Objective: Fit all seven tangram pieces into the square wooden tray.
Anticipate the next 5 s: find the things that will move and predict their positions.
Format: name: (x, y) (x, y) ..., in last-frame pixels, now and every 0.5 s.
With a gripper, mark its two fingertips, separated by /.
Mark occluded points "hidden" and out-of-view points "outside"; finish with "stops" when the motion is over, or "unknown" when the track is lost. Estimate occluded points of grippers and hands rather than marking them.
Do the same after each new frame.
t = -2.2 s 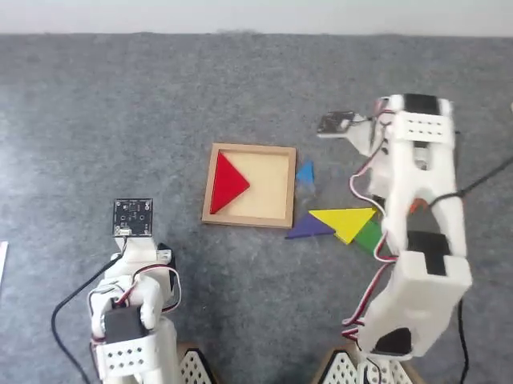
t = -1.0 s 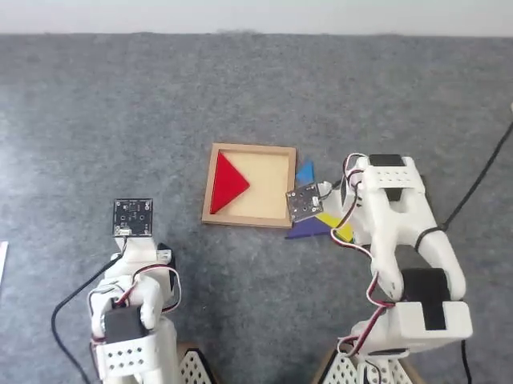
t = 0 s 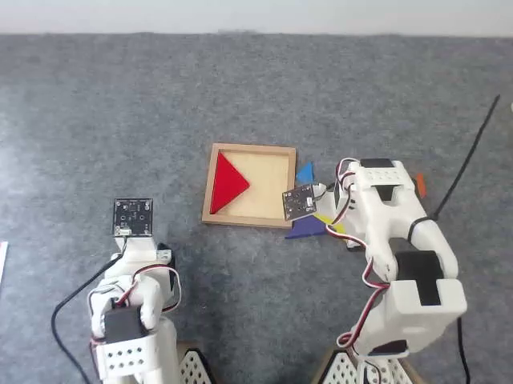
yellow triangle: (344, 222) (342, 220) (339, 219) (340, 216) (340, 216) (340, 211) (342, 203) (341, 193) (319, 181) (292, 174) (265, 167)
right gripper: (359, 234)/(354, 205) (355, 232)/(352, 205) (349, 230)/(350, 204) (337, 232)/(341, 203) (337, 232)/(341, 203) (339, 226)/(342, 198) (342, 218)/(344, 191) (341, 208)/(343, 181) (319, 195)/(320, 169) (292, 188)/(293, 162) (265, 181)/(266, 155)

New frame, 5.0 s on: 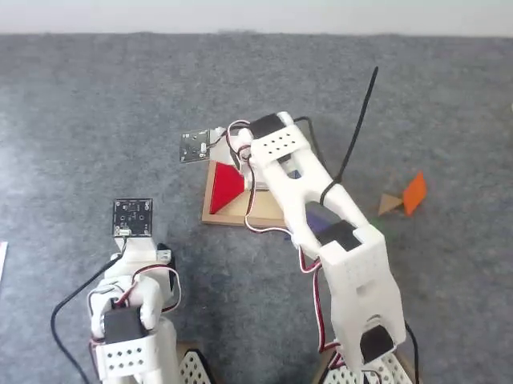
yellow triangle: (264, 166) (263, 167) (261, 167) (257, 165) (254, 162) stops
right gripper: (264, 181)/(264, 154) (263, 182)/(263, 155) (266, 182)/(267, 154) (273, 178)/(275, 150) (272, 171)/(279, 148) (289, 170)/(302, 151) (312, 183)/(328, 166) (362, 194)/(382, 183) (402, 202)/(424, 197) (405, 195)/(427, 194) (405, 183)/(427, 189)

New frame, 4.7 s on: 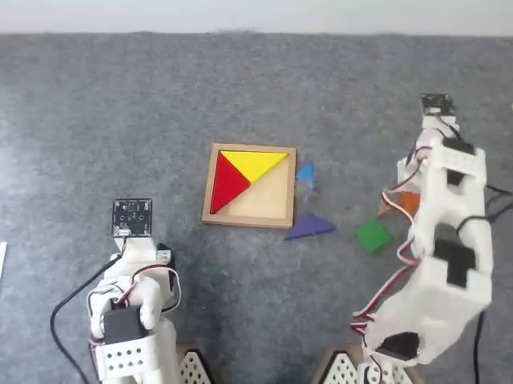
orange parallelogram: (414, 194) (414, 194) (416, 194) (417, 194) (409, 190) (386, 181) (331, 180) (284, 185) (272, 186) (272, 186) (257, 180)
right gripper: (404, 190)/(426, 192) (405, 179)/(427, 187) (407, 181)/(427, 189) (410, 183)/(427, 191) (402, 181)/(417, 188) (379, 173)/(395, 178) (323, 173)/(339, 175) (275, 178)/(292, 178) (264, 178)/(280, 179) (263, 178)/(280, 178) (249, 175)/(266, 175)

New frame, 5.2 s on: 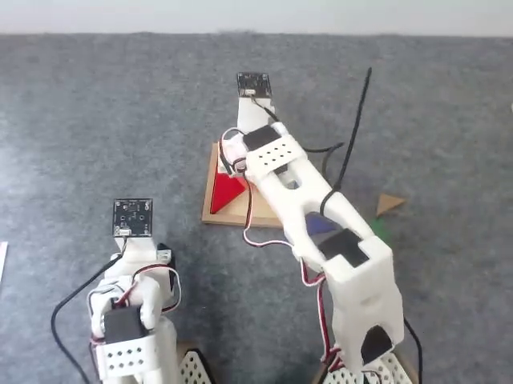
orange parallelogram: (247, 176) hidden hidden hidden hidden hidden (222, 179) (218, 180) (199, 187) (188, 191) (189, 193)
right gripper: (239, 174)/(256, 172) (233, 178)/(249, 174) (227, 183)/(242, 176) (220, 187)/(235, 178) (221, 188)/(235, 177) (220, 186)/(233, 176) (216, 182)/(231, 176) (213, 181)/(227, 175) (214, 183)/(226, 174) (198, 184)/(215, 177) (184, 194)/(205, 187)

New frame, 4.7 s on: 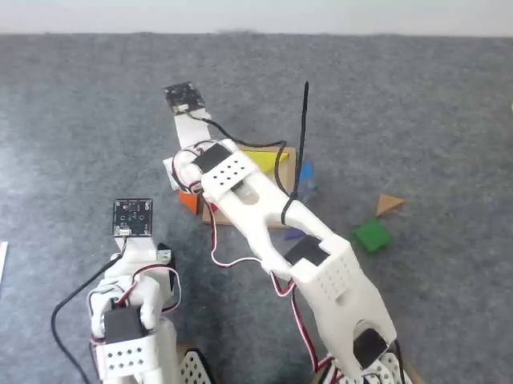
orange parallelogram: (188, 192) (190, 194) (198, 200) (238, 173) (282, 158) (307, 190) (278, 192) (259, 186) (261, 194) stops
right gripper: (188, 185)/(208, 178) (181, 201)/(203, 193) (193, 199)/(202, 196) (234, 164)/(243, 164) (279, 145)/(287, 147) (303, 178)/(311, 180) (274, 188)/(282, 190) (255, 183)/(265, 187) (260, 183)/(277, 188) (251, 191)/(271, 192) (244, 196)/(267, 195)

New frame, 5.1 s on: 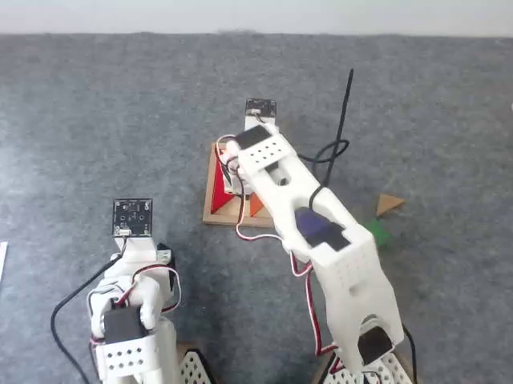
yellow triangle: (253, 162) (253, 162) (247, 165) (241, 168) (240, 168) (240, 168) (240, 168) (240, 168) (239, 163) stops
orange parallelogram: (259, 195) (257, 195) (258, 197) (253, 184) (244, 183) hidden hidden (248, 188) hidden hidden (236, 178)
red triangle: (227, 183) (227, 183) (224, 189) (222, 194) (221, 194) (221, 194) (221, 194) (221, 194) (221, 191) stops
right gripper: (243, 196)/(267, 196) (244, 192)/(266, 194) (247, 196)/(265, 194) (244, 182)/(261, 179) (236, 180)/(253, 176) (239, 189)/(251, 177) (236, 194)/(246, 178) (242, 206)/(251, 181) (253, 208)/(265, 170) (258, 202)/(269, 150) (260, 205)/(256, 158)

